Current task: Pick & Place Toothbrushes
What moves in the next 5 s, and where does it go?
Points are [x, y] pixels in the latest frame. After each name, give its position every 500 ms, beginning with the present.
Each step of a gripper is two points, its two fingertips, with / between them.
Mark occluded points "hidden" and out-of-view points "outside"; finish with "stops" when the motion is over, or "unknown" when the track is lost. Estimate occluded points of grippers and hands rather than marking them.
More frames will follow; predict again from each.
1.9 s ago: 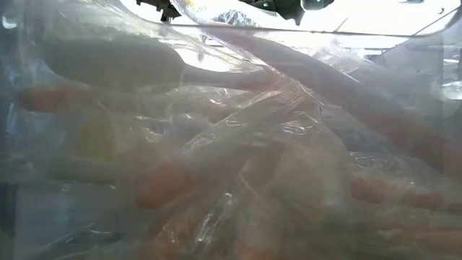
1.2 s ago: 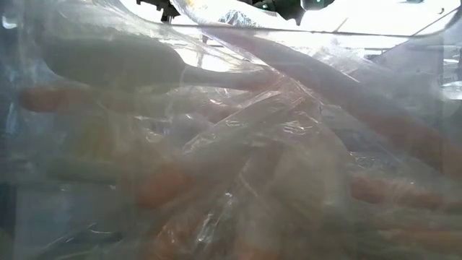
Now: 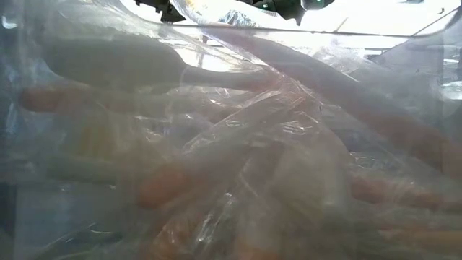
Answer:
plastic-wrapped toothbrush with yellow bristles: hidden hidden hidden hidden hidden hidden hidden [325, 4] [290, 27] [309, 30] [336, 52]
robot's left gripper: [205, 17]/[207, 10] [205, 17]/[207, 9] [189, 20]/[191, 14] [157, 10]/[158, 4] [157, 13]/[159, 8] [159, 17]/[161, 11] [161, 20]/[163, 14] [161, 21]/[164, 15] [161, 21]/[164, 15] [160, 24]/[162, 17] [157, 28]/[160, 22]
robot's right gripper: [207, 31]/[207, 31] [207, 31]/[207, 32] [207, 33]/[207, 34] [210, 41]/[210, 41] [206, 38]/[206, 38] outside outside outside [262, 5]/[263, 7] [265, 3]/[272, 18] outside/[287, 14]

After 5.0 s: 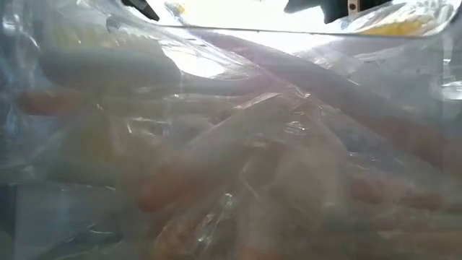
robot's left gripper: [157, 28]/[160, 22] [157, 27]/[160, 21] [157, 27]/[160, 21] [157, 27]/[160, 21] [157, 27]/[160, 21] [158, 27]/[160, 21] [135, 42]/[137, 34] [94, 60]/[98, 54] [61, 85]/[65, 79] [43, 98]/[46, 88] outside
robot's right gripper: outside/[287, 14] outside/[246, 14] outside [198, 24]/[200, 29] [210, 41]/[211, 45] [212, 45]/[213, 49] [213, 47]/[213, 50] [213, 50]/[214, 53] stops

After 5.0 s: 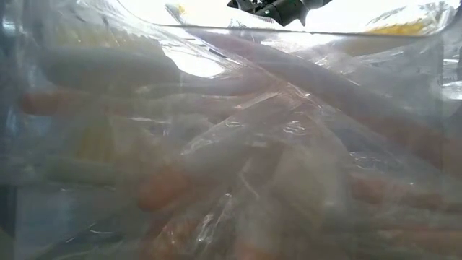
robot's left gripper: outside outside outside outside outside outside [34, 127]/[35, 125] [154, 99]/[155, 97] [187, 69]/[187, 67] [195, 40]/[195, 38] [198, 19]/[198, 17]
robot's right gripper: [213, 51]/[214, 54] [213, 51]/[214, 54] [213, 51]/[214, 54] [213, 51]/[214, 54] [213, 51]/[214, 54] [215, 46]/[215, 49] [225, 23]/[226, 26] [229, 31]/[229, 34] stops

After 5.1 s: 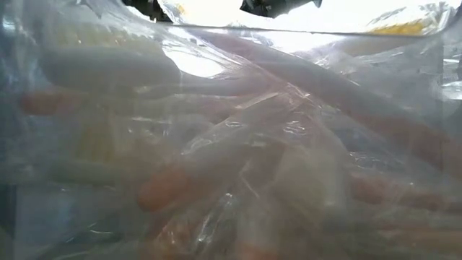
robot's left gripper: [198, 15]/[199, 13] [199, 8]/[199, 6] [199, 9]/[199, 6] [199, 9]/[199, 7] [199, 9]/[199, 6] [199, 8]/[199, 5] [199, 8]/[199, 5] [198, 10]/[199, 6] [198, 16]/[199, 3] [198, 19]/[199, 5] [197, 23]/[198, 10]
robot's right gripper: [227, 29]/[228, 32] [223, 21]/[224, 24] [221, 16]/[222, 19] [202, 0]/[207, 15] [197, 3]/[202, 18] [192, 7]/[196, 18] [195, 13]/[196, 15] [195, 13]/[195, 15] [195, 12]/[195, 14] [196, 13]/[197, 15] [197, 15]/[197, 17]

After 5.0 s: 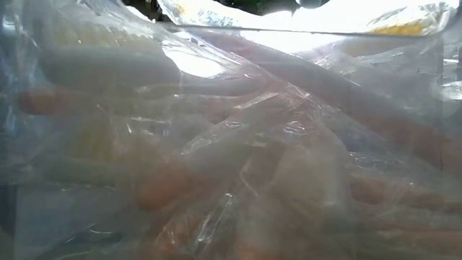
robot's left gripper: [197, 23]/[198, 10] [194, 26]/[195, 13] [181, 22]/[183, 10] [179, 27]/[181, 15] [179, 27]/[181, 15] [178, 28]/[180, 16] [178, 29]/[180, 17] [178, 30]/[180, 19] [178, 30]/[180, 19] [176, 35]/[178, 24] [176, 35]/[178, 24]
robot's right gripper: [197, 15]/[197, 17] [199, 26]/[200, 28] [232, 33]/[233, 34] [278, 30]/[280, 31] [302, 38]/[303, 39] [301, 67]/[302, 67] [294, 108]/[296, 108] [299, 122]/[300, 122] [301, 127]/[303, 128] [301, 126]/[309, 128] [298, 116]/[305, 118]

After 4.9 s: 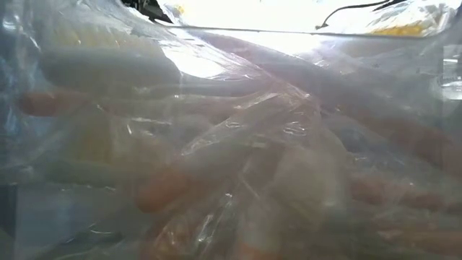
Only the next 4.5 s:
robot's left gripper: [176, 35]/[178, 24] [176, 35]/[178, 24] [176, 35]/[178, 24] [178, 31]/[181, 20] [176, 30]/[176, 17] [179, 33]/[179, 20] [178, 51]/[177, 36] [148, 48]/[148, 26] [79, 47]/[71, 21] [62, 95]/[51, 79]
robot's right gripper: [299, 122]/[307, 123] [291, 83]/[296, 87] [279, 46]/[283, 51] [274, 32]/[277, 38] [272, 21]/[274, 28] [272, 21]/[274, 28] [272, 25]/[274, 31] [273, 32]/[275, 39] [269, 46]/[273, 52] [264, 60]/[267, 65]

